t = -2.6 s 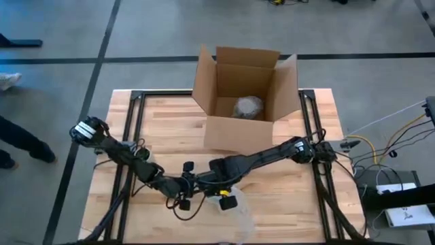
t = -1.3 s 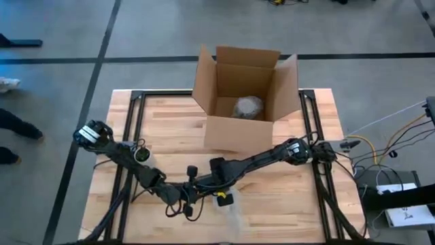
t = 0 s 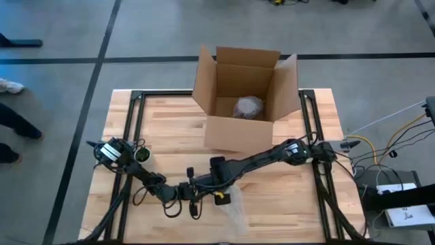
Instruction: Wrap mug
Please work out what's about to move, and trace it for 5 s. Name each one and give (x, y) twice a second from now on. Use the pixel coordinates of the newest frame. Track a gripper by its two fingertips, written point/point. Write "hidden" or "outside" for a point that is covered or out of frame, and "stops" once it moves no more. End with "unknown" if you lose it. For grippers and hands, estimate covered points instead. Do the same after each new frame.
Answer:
clear bubble wrap: (229, 207) (230, 207) (229, 207) (229, 206) (227, 206) (220, 205) (221, 205) (219, 206) stops
mug: (222, 191) (222, 191) (222, 191) (222, 191) (218, 191) (212, 190) stops
left gripper: (214, 189)/(214, 193) (214, 188)/(214, 192) (214, 187)/(214, 192) (213, 186)/(213, 192) (200, 189)/(199, 195) stops
right gripper: (212, 189)/(213, 193) (213, 187)/(213, 191) (213, 187)/(214, 191) (215, 190)/(216, 194) (210, 190)/(211, 193) (204, 189)/(205, 192) stops

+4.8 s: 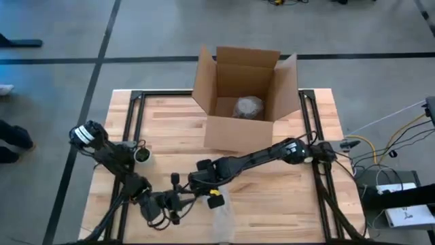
right gripper: (203, 187)/(205, 191) (203, 186)/(204, 190) (203, 186)/(204, 189) (203, 184)/(204, 190) (204, 182)/(206, 192) (211, 182)/(213, 194) (220, 191)/(222, 204) (230, 216)/(231, 228) (237, 228)/(237, 241) (239, 224)/(237, 238) (239, 219)/(235, 233)

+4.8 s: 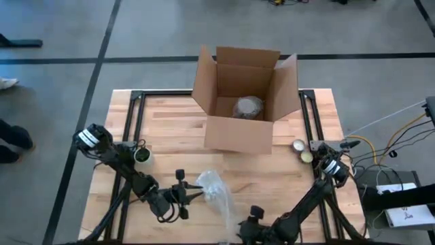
clear bubble wrap: (220, 202) (220, 203) (220, 203) (221, 202) (223, 200) (218, 196) (214, 192) (212, 189) (212, 186) stops
right gripper: (239, 223)/(236, 235) (240, 214)/(235, 231) (239, 214)/(235, 235) (240, 210)/(237, 229) (243, 223)/(242, 227) (233, 213)/(232, 216) (222, 203)/(222, 206) (215, 195)/(215, 198) (211, 188)/(211, 191) (208, 182)/(208, 186) (208, 182)/(208, 186)

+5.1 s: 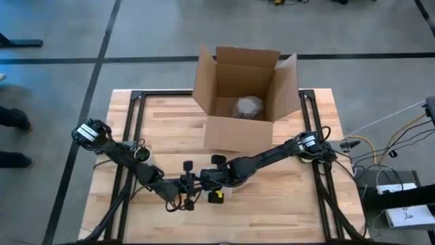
mug: (210, 182) (210, 180) (210, 179) (210, 179) (210, 179) (211, 179) (210, 179) (209, 177) (208, 172) stops
right gripper: (208, 182)/(208, 186) (209, 178)/(209, 186) (211, 179)/(211, 188) (213, 179)/(213, 190) (216, 181)/(216, 193) (230, 191)/(229, 202) (228, 195)/(228, 207) (215, 187)/(215, 198) (212, 187)/(211, 197) (209, 188)/(208, 195) (206, 187)/(206, 191)

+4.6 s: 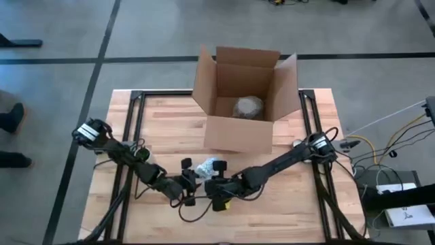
left gripper: (204, 177)/(203, 184) (204, 178)/(203, 185) (193, 170)/(194, 176) (202, 168)/(203, 176) (210, 166)/(210, 176) (208, 167)/(208, 176) (206, 168)/(206, 177) (204, 168)/(204, 176) (202, 168)/(203, 175) (197, 170)/(196, 177) (195, 169)/(195, 176)
right gripper: (208, 188)/(207, 194) (206, 186)/(206, 190) (206, 186)/(206, 189) (206, 184)/(206, 187) (205, 182)/(205, 185) (206, 180)/(206, 183) (206, 178)/(206, 182) (206, 177)/(206, 181) (207, 175)/(207, 181) (207, 178)/(207, 185) (204, 176)/(204, 180)

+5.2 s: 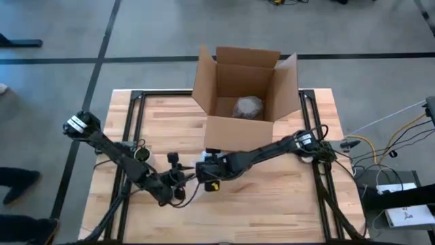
clear bubble wrap: (207, 171) (207, 167) (208, 166) (209, 165) (208, 164) (208, 163) (202, 173) (190, 189) (184, 200) (186, 202) (187, 203)
mug: (209, 165) (209, 164) (208, 163) (208, 163) (207, 162) (207, 161) (199, 172) (185, 191) (177, 203) stops
left gripper: (195, 167)/(196, 174) (197, 160)/(201, 167) (201, 154)/(206, 162) (202, 153)/(205, 160) (204, 155)/(205, 161) (205, 157)/(206, 163) (200, 166)/(201, 172) (189, 184)/(192, 189) (181, 194)/(186, 198) stops
right gripper: (204, 174)/(204, 177) (202, 169)/(202, 173) (204, 171)/(204, 174) (203, 168)/(204, 172) (201, 168)/(202, 171) (199, 167)/(200, 171) (197, 174)/(197, 178) (194, 187)/(193, 191) (192, 195)/(191, 199) (198, 199)/(197, 203) (201, 203)/(200, 206)

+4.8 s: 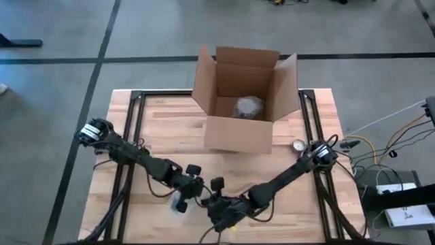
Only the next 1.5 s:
right gripper: (201, 201)/(200, 205) (201, 205)/(200, 208) (200, 208)/(199, 212) (200, 210)/(199, 214)

